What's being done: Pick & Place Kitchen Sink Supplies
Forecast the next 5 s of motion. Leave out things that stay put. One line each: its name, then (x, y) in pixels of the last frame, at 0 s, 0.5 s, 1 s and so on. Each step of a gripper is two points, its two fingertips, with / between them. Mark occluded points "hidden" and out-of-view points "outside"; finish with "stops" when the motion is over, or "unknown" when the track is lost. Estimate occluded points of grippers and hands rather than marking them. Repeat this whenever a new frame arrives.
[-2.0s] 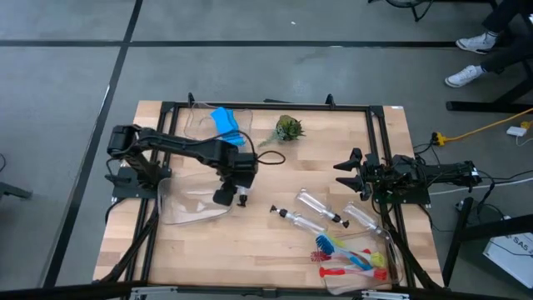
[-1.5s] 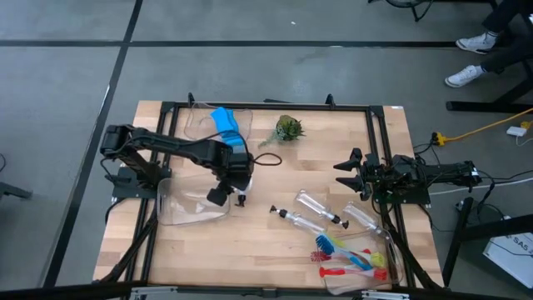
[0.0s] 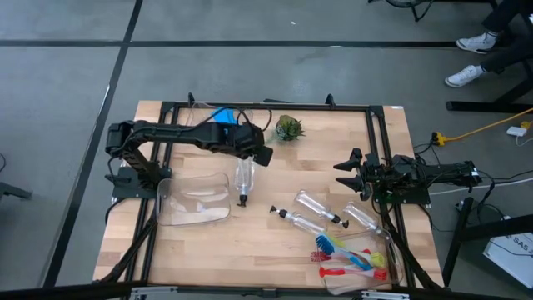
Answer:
robot's left gripper: (253, 151)/(263, 155) (250, 151)/(261, 154) (254, 168)/(267, 173) (251, 167)/(267, 173) (260, 151)/(276, 155) (255, 140)/(272, 143) (246, 158)/(264, 159) (236, 164)/(257, 166) (233, 170)/(253, 171) (235, 175)/(255, 177) (239, 176)/(253, 177)

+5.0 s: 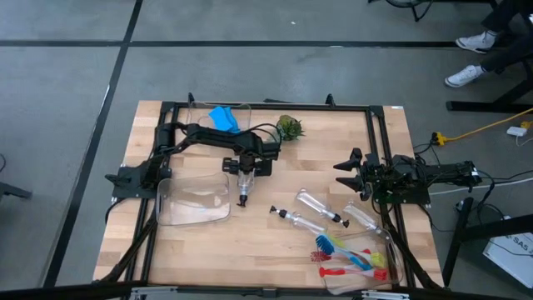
clear soap dispenser with black pump: (246, 179) (251, 165) (243, 170) (225, 181) (192, 200) (185, 201) (192, 200) (194, 201) stops
robot's left gripper: (239, 176)/(253, 177) (245, 161)/(259, 162) (236, 157)/(252, 160) (227, 171)/(242, 179) (192, 185)/(207, 195) (190, 190)/(199, 204) (202, 191)/(207, 205) (202, 188)/(208, 207) (198, 191)/(208, 209) (218, 176)/(231, 192) (242, 171)/(247, 194)

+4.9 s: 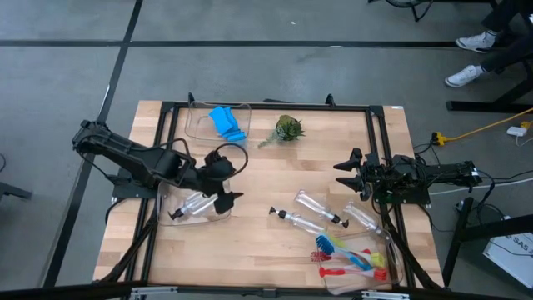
clear soap dispenser with black pump: (301, 221) (301, 221) (301, 221) (301, 221) (301, 221) (301, 221) (301, 222) (302, 216) (302, 210) (304, 213) (307, 218)
robot's left gripper: (236, 171)/(242, 194) (261, 165)/(266, 190) (268, 174)/(271, 198) (277, 192)/(272, 214) (284, 204)/(275, 225) (289, 208)/(280, 227) (287, 210)/(282, 222) (277, 211)/(275, 217) (268, 196)/(267, 203) (267, 198)/(265, 205) (273, 206)/(271, 212)

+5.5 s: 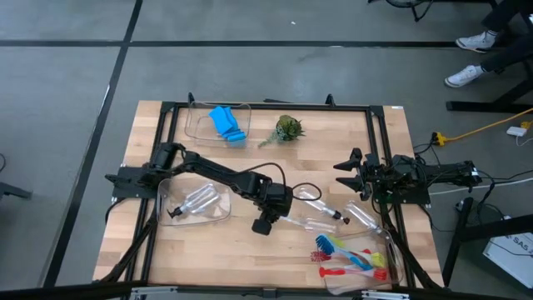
clear soap dispenser with black pump: (309, 223) (312, 223) (315, 222) (316, 222) (318, 221) (319, 220) stops
clear soap dispenser with black pump: (321, 204) (322, 203) (323, 202) (324, 202) (324, 202) (324, 200) (327, 195) stops
robot's left gripper: (278, 214)/(276, 220) (283, 216)/(281, 222) (287, 215)/(285, 222) (295, 215)/(292, 221) (296, 215)/(295, 222) stops
robot's right gripper: (336, 180)/(334, 168) (336, 180)/(334, 168) (336, 180)/(334, 168) (337, 176)/(334, 169) (339, 184)/(336, 179) (341, 203)/(340, 191) (342, 220)/(340, 207) (339, 231)/(336, 218) (334, 229)/(331, 215) (333, 234)/(331, 214) (331, 228)/(330, 207)

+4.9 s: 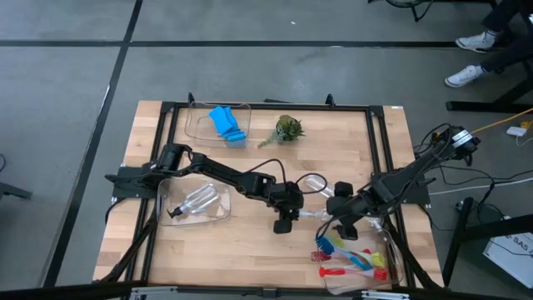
clear soap dispenser with black pump: (318, 216) (318, 215) (316, 211) (311, 202) (304, 195) (297, 188) (290, 166) (284, 146) (283, 136) stops
clear soap dispenser with black pump: (326, 193) (326, 192) (325, 191) (323, 193) (319, 196) (315, 198) (300, 210) (286, 222) (270, 235) (253, 248) (240, 259)
robot's left gripper: (298, 212)/(297, 219) (298, 212)/(298, 219) (294, 213)/(294, 219) (285, 199)/(287, 205) (286, 191)/(290, 199) (286, 178)/(291, 191) (270, 130)/(277, 147) (250, 109)/(259, 124) (264, 112)/(268, 125) (274, 109)/(278, 123) (274, 108)/(277, 122)
robot's right gripper: (332, 229)/(330, 207) (330, 227)/(329, 206) (327, 222)/(326, 210) (313, 203)/(311, 191) (305, 194)/(303, 182) (303, 192)/(301, 180) (295, 187)/(295, 174) (282, 159)/(286, 148) (278, 144)/(282, 134) stops

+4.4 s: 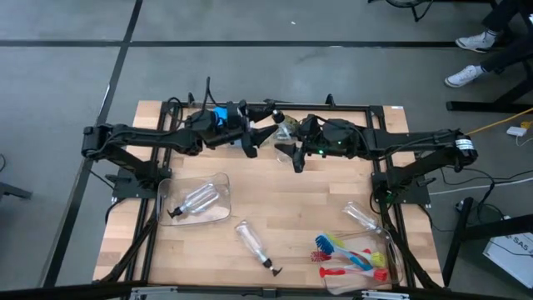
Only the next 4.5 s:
clear soap dispenser with black pump: (283, 135) (283, 135) (282, 134) (282, 135) (282, 135) (282, 134) (282, 134) (282, 135) (281, 148) (280, 162)
clear soap dispenser with black pump: (256, 246) (243, 256) (233, 264) (233, 261) stops
robot's left gripper: (275, 111)/(278, 125) (274, 108)/(277, 122) (275, 108)/(277, 122) (288, 115)/(288, 125) (288, 118)/(288, 126) (280, 111)/(280, 124) (279, 112)/(280, 121) (279, 117)/(279, 123) (278, 126)/(276, 133) (272, 139)/(266, 145)
robot's right gripper: (276, 144)/(280, 134) (274, 145)/(279, 135) (274, 144)/(279, 134) (274, 144)/(279, 134) (274, 144)/(279, 134) (274, 143)/(279, 133) (274, 143)/(279, 133) (275, 147)/(279, 136) (273, 154)/(276, 144) (276, 170)/(272, 161)

